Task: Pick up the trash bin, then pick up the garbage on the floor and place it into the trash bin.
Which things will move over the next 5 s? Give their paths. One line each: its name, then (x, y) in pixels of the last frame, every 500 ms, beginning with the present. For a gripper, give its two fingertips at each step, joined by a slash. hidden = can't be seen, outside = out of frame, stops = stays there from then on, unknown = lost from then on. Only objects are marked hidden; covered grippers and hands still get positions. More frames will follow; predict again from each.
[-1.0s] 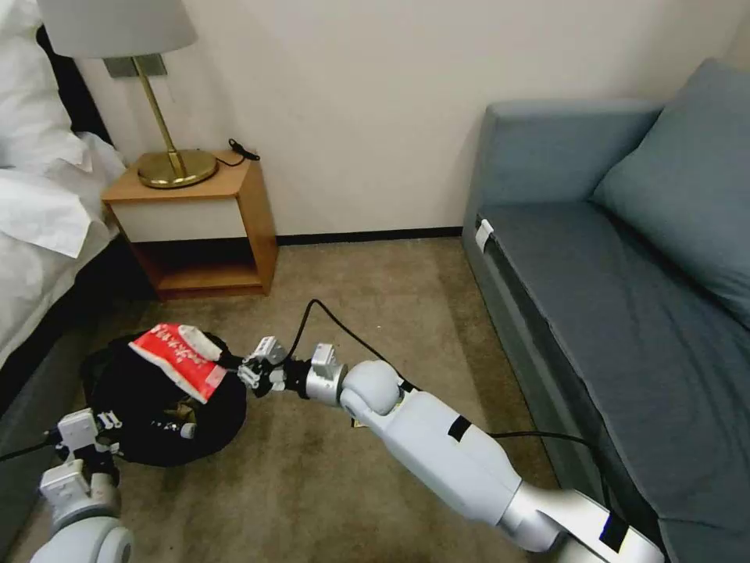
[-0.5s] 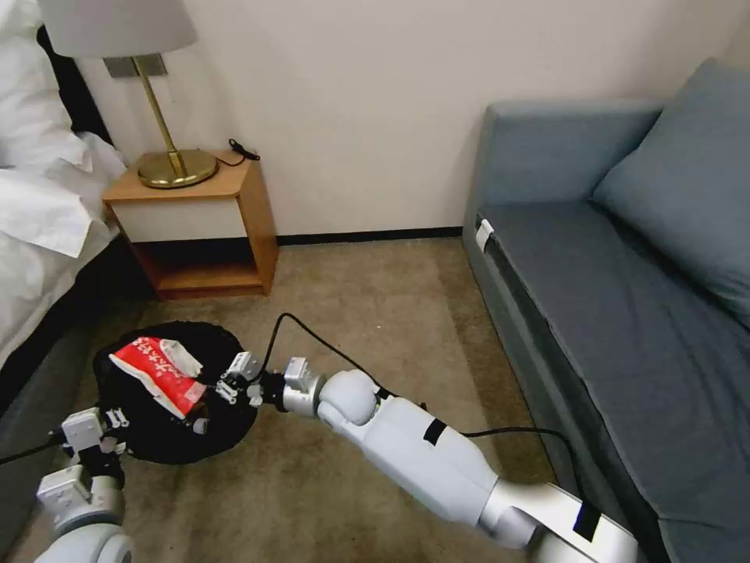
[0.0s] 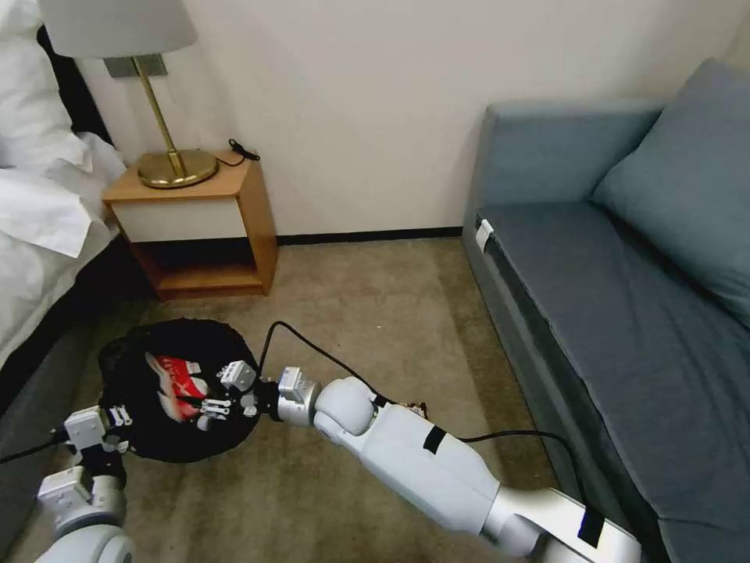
trash bin with black liner: (179, 391) (168, 394) (160, 402) (155, 408) (154, 411) (155, 411) (155, 412) (155, 412) (165, 403) (171, 398) (177, 395)
red and white snack bag: (177, 386) (148, 382) (139, 392) (134, 398) (134, 402) (135, 403) (135, 404) (135, 404) (145, 393) (151, 389) (158, 385)
long yellow and silver wrapper: (389, 416) (389, 416) (389, 416) (389, 416) (388, 417) (386, 418) (383, 418) (363, 411) (279, 385) (190, 376) (195, 364)
robot's left gripper: (114, 388)/(116, 387) (101, 393)/(103, 392) (90, 405)/(93, 404) (89, 408)/(92, 407) (87, 413)/(90, 412) (89, 415)/(92, 415) (89, 415)/(92, 414) (88, 418)/(91, 417) (96, 403)/(98, 402) (105, 398)/(108, 398) (110, 394)/(113, 393)
robot's right gripper: (193, 377)/(181, 398) (251, 354)/(229, 398) (345, 369)/(331, 407) (375, 387)/(361, 422) (385, 399)/(370, 432) (392, 405)/(377, 435) (386, 415)/(380, 427) (376, 413)/(376, 413) (315, 371)/(315, 371) (201, 380)/(201, 380) (207, 368)/(206, 368)

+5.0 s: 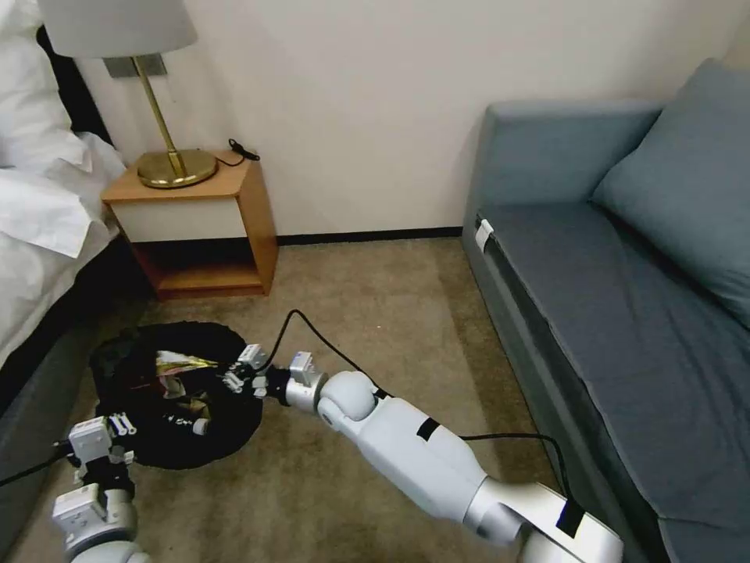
trash bin with black liner: (177, 395) (183, 400) (192, 409) (192, 400) (202, 386) (191, 396) (184, 393) stops
red and white snack bag: (158, 385) (162, 392) (168, 404) (168, 407) (193, 408) (180, 420) (171, 411) stops
long yellow and silver wrapper: (195, 364) (195, 369) (218, 406) (213, 394) (211, 387) (202, 406) (190, 396) stops
robot's left gripper: (110, 394)/(113, 393) (118, 399)/(121, 398) (128, 417)/(130, 416) (128, 422)/(129, 421) (153, 424)/(154, 423) (139, 433)/(144, 425) (100, 427)/(135, 398) (75, 367)/(149, 352) (96, 357)/(170, 349) stops
robot's right gripper: (207, 368)/(206, 368) (207, 364)/(194, 380) (201, 357)/(169, 400) (220, 296)/(179, 332) (311, 286)/(274, 311) (333, 292)/(298, 313) (359, 282)/(324, 301) (395, 287)/(356, 299) (412, 310)/(371, 321) stops

